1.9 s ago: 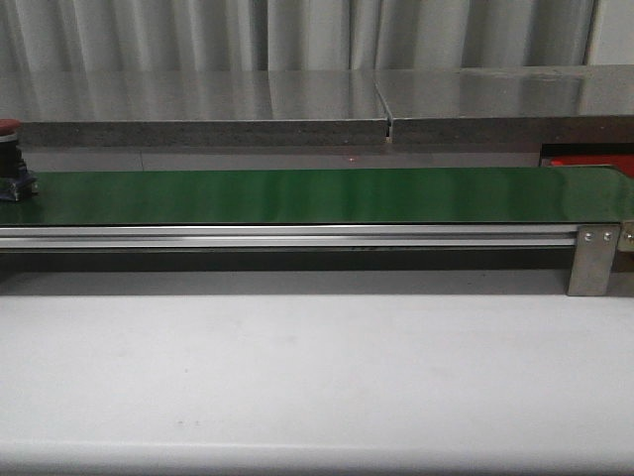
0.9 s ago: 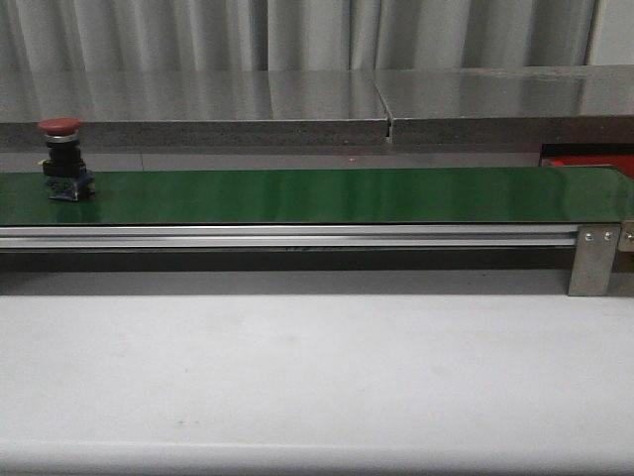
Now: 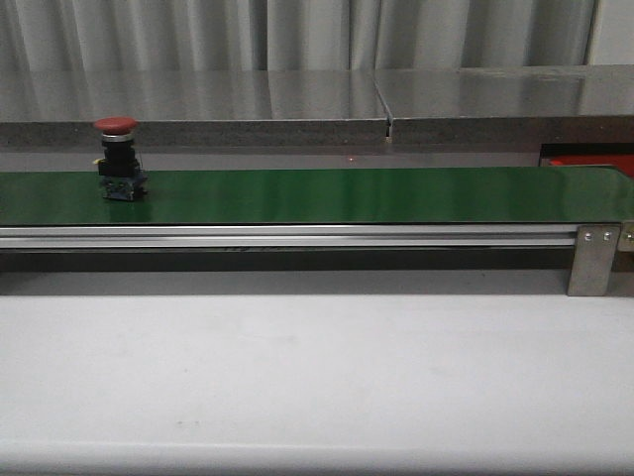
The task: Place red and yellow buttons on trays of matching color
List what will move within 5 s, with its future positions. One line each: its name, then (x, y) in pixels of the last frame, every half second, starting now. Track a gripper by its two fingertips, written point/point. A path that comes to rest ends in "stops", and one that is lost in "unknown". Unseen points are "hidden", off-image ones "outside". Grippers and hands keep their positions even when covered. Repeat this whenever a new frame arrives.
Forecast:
red push button: (120, 159) (153, 159) (183, 159) (214, 159) (245, 159) (277, 158) (308, 158) (339, 158) (370, 157) (401, 157) (432, 156)
yellow push button: hidden hidden hidden hidden hidden hidden (7, 178) (24, 169) (43, 161) (72, 161) (102, 160)

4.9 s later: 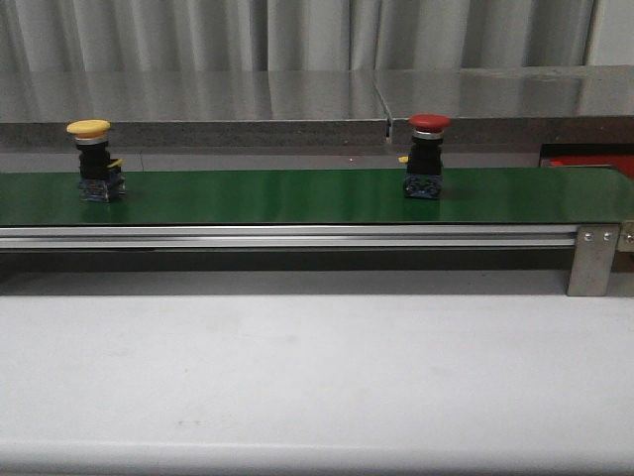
red push button: (426, 157) (458, 156) (489, 156) (535, 120) hidden hidden hidden hidden hidden hidden hidden
yellow push button: (96, 161) (127, 160) (157, 160) (185, 160) (217, 160) (248, 160) (278, 159) (307, 159) (336, 159) (366, 158) (397, 158)
robot's right gripper: outside (504, 89)/(571, 98) (462, 117)/(521, 124) (501, 105)/(532, 110) outside outside outside outside outside (461, 108)/(513, 110) (400, 112)/(450, 117)

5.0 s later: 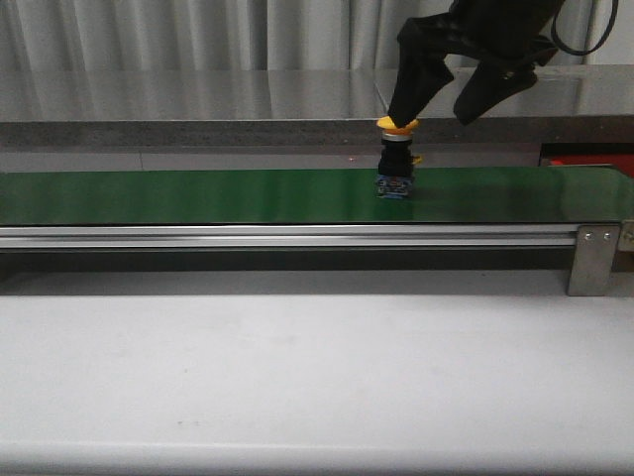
robot's right gripper: (400, 112)/(450, 117) (398, 143)/(424, 145) (535, 44)/(564, 51) outside outside outside outside outside outside outside outside

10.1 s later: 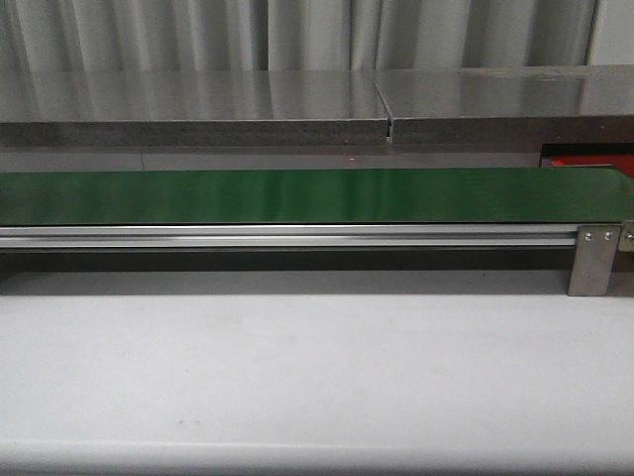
yellow push button: hidden hidden hidden hidden (8, 166) (24, 165) (55, 165) (90, 165) (126, 164) (161, 164) (192, 164)

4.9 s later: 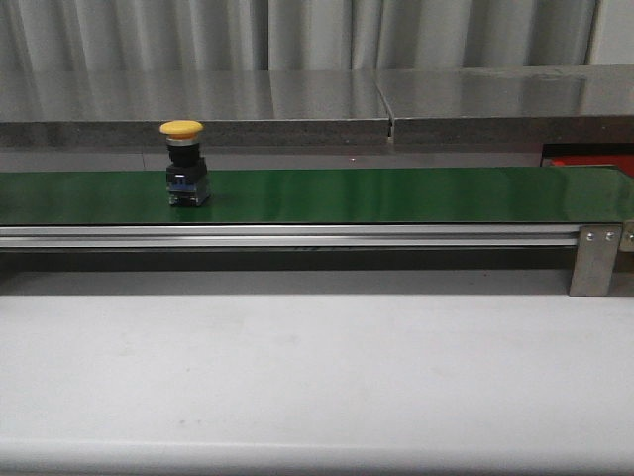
yellow push button: (185, 164) (218, 164) (251, 164) (285, 164) (318, 163) (352, 163) (385, 163) (420, 162) (454, 162) (487, 161) (514, 161)
red push button: hidden hidden hidden (0, 184) (3, 171) (25, 166) (54, 166) (86, 165) (118, 165) (151, 165) (177, 165)
robot's right gripper: outside outside outside outside outside outside outside outside outside (584, 71)/outside (511, 117)/(570, 127)

